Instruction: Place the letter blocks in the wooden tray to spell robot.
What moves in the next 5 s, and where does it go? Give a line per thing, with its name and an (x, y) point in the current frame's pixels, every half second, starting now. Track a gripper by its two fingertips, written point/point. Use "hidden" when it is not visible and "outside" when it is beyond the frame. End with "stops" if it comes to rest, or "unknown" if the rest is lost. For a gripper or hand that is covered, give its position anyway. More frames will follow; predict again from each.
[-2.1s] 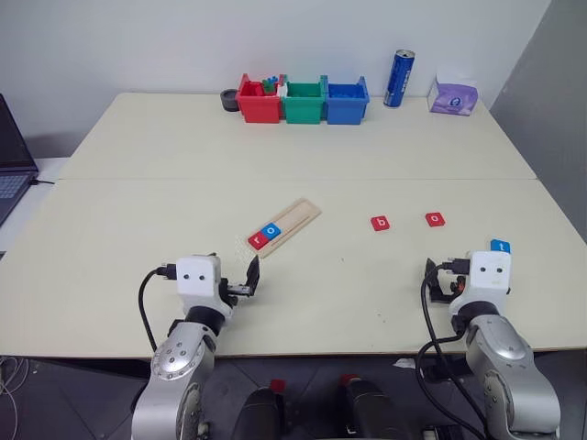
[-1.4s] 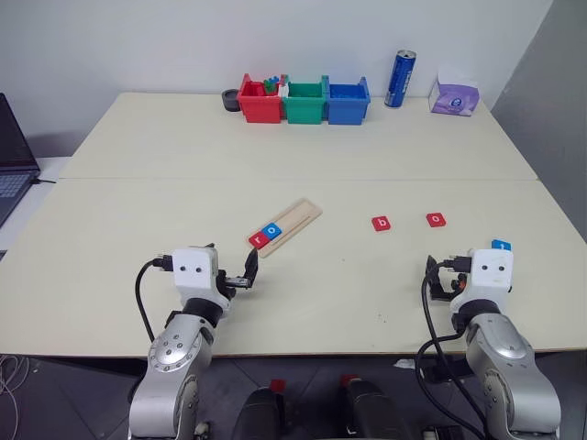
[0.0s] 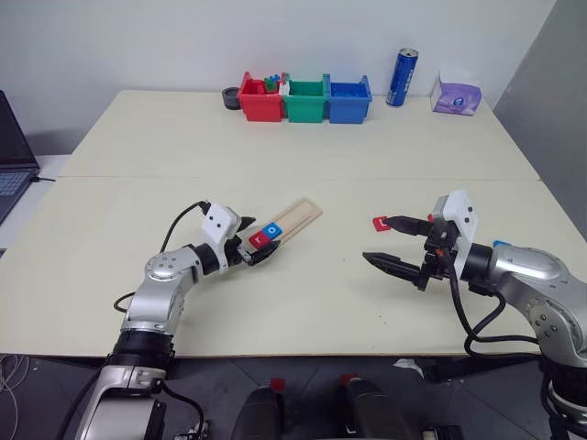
wooden tray: (284, 227) (287, 228) (291, 229) (294, 230) (311, 257) (315, 273) (316, 280) stops
red letter r block: (259, 240) (261, 240) (264, 241) (267, 241) (279, 260) (280, 271) stops
blue letter o block: (271, 231) (274, 232) (277, 233) (281, 234) (296, 256) (298, 270) (299, 275) stops
red letter b block: (382, 224) (382, 224) (382, 224) (382, 224) (382, 224) (382, 224) (382, 224) (382, 224) (386, 226) (396, 234) (406, 241)
left gripper: (256, 219)/(281, 240) (258, 223)/(281, 244) (263, 226)/(283, 248) (267, 230)/(284, 252) (284, 247)/(291, 278) (289, 257)/(289, 292) (292, 253)/(293, 291) (297, 236)/(306, 274) (298, 229)/(313, 268) (300, 231)/(314, 270) (302, 233)/(316, 273)
right gripper: (362, 254)/(382, 221) (362, 253)/(382, 220) (362, 252)/(382, 220) (362, 251)/(382, 219) (366, 262)/(386, 229) (368, 273)/(386, 238) (370, 266)/(392, 236) (374, 240)/(407, 227) (374, 231)/(410, 224) (386, 238)/(414, 231) (398, 244)/(418, 239)

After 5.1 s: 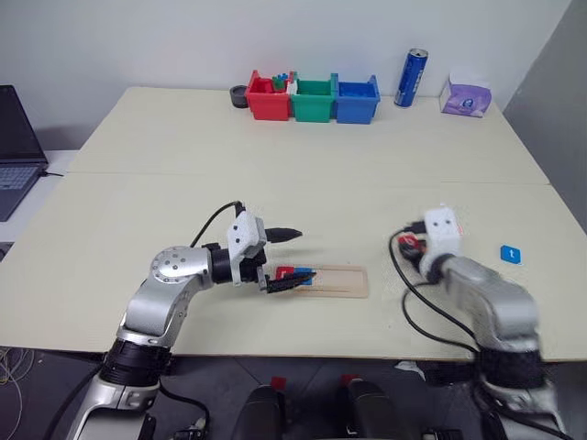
red letter b block: (408, 242) (416, 292) (411, 296) (412, 297) (411, 295) (411, 296) (382, 285) (346, 274) (329, 276) (321, 274) (322, 273)
left gripper: (303, 234)/(316, 273) (321, 247)/(331, 291) (327, 252)/(335, 297) (331, 262)/(334, 310) (330, 270)/(330, 319) (328, 272)/(328, 321) (307, 264)/(309, 312) (282, 256)/(286, 301) (274, 255)/(279, 299) stops
right gripper: (401, 246)/(419, 240) (403, 297)/(430, 288) (394, 295)/(427, 276) (407, 300)/(421, 264) (407, 318)/(411, 278) (404, 314)/(406, 285) (377, 296)/(378, 275) (342, 285)/(343, 264) (325, 286)/(326, 266) (316, 284)/(317, 264) (316, 283)/(318, 263)

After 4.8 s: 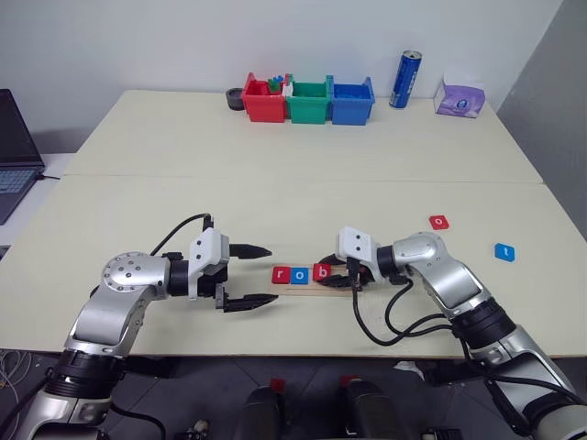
red letter o block: (437, 221) (437, 221) (437, 221) (437, 221) (437, 221) (437, 221) (437, 221) (437, 221) (437, 221) (429, 241) (415, 271)
left gripper: (272, 253)/(279, 296) (272, 253)/(279, 296) (272, 254)/(279, 297) (271, 253)/(278, 296) (278, 253)/(283, 297) (276, 258)/(282, 302) (283, 242)/(293, 284) (315, 222)/(331, 262) (348, 203)/(368, 241) (350, 219)/(367, 259) (346, 244)/(358, 288)
right gripper: (316, 281)/(318, 262) (316, 284)/(318, 264) (316, 291)/(318, 257) (329, 275)/(332, 243) (330, 276)/(331, 272) (320, 281)/(321, 278) (350, 256)/(352, 244) (383, 241)/(402, 234) (416, 227)/(451, 224) (417, 245)/(444, 242) (406, 275)/(428, 271)

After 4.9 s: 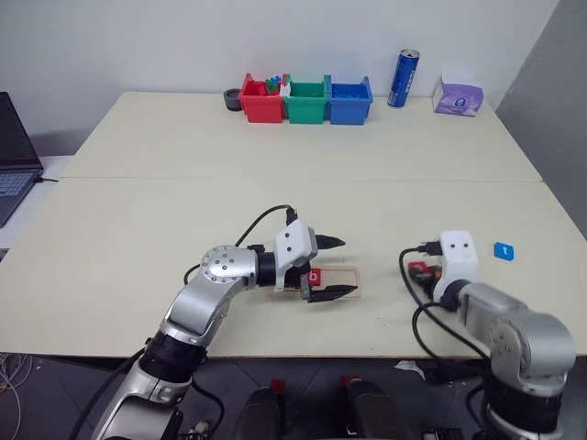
red letter o block: (418, 269) (402, 280) (406, 284) (404, 282) (404, 282) (405, 281) (359, 279) (334, 271) (331, 277) stops
left gripper: (346, 243)/(358, 287) (347, 247)/(359, 292) (348, 250)/(360, 295) (349, 253)/(357, 298) (349, 260)/(352, 310) (349, 257)/(352, 306) (299, 255)/(304, 302) (280, 252)/(285, 298) stops
right gripper: (410, 273)/(430, 269) (388, 283)/(418, 279) (380, 230)/(415, 210) (393, 291)/(404, 255) (393, 300)/(399, 265) (396, 290)/(401, 271) (350, 289)/(354, 269) (325, 280)/(329, 261) (323, 285)/(327, 266) stops

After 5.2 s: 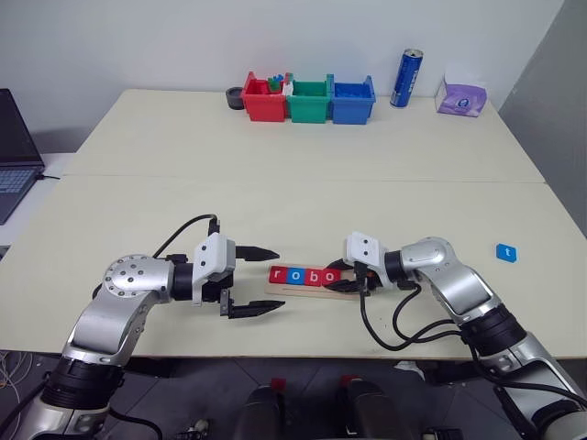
blue letter t block: (503, 250) (503, 250) hidden hidden (503, 250) (502, 250) (498, 248) (452, 262) (411, 277) stops
left gripper: (281, 256)/(285, 302) (280, 253)/(285, 300) (305, 239)/(313, 286) (348, 224)/(360, 270) (382, 216)/(396, 262) (377, 219)/(391, 264) (377, 222)/(390, 267) (356, 238)/(365, 285) (336, 254)/(342, 302) stops
right gripper: (323, 286)/(327, 267) (323, 293)/(326, 262) (356, 248)/(376, 221) (428, 230)/(462, 220) (491, 248)/(531, 254) (484, 248)/(521, 254) (487, 249)/(510, 253) (442, 264)/(464, 266) (401, 258)/(431, 259) (399, 252)/(431, 240) (396, 289)/(410, 257)

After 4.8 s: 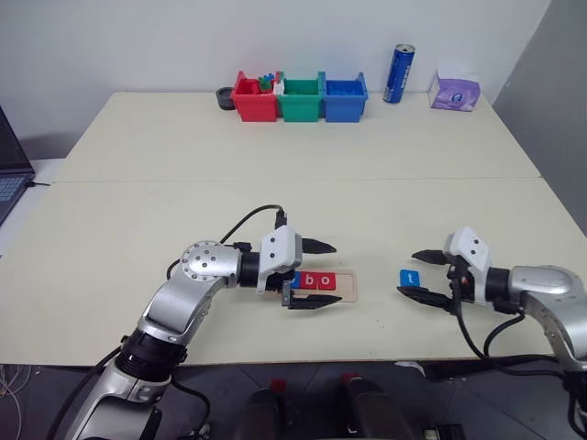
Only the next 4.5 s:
blue letter t block: (411, 279) (411, 279) (411, 279) (401, 272) (364, 276) (351, 279) stops
left gripper: (337, 250)/(342, 298) (342, 253)/(345, 302) (343, 253)/(346, 301) (335, 246)/(338, 294) (301, 245)/(303, 290) (298, 245)/(302, 292) (301, 245)/(305, 292) stops
right gripper: (396, 288)/(411, 256) (397, 291)/(408, 258) (401, 292)/(410, 263) (396, 281)/(402, 262) (361, 285)/(365, 266) (348, 289)/(351, 269) (346, 290)/(349, 270) (346, 290)/(349, 270) (347, 299)/(349, 264) (361, 289)/(363, 266)

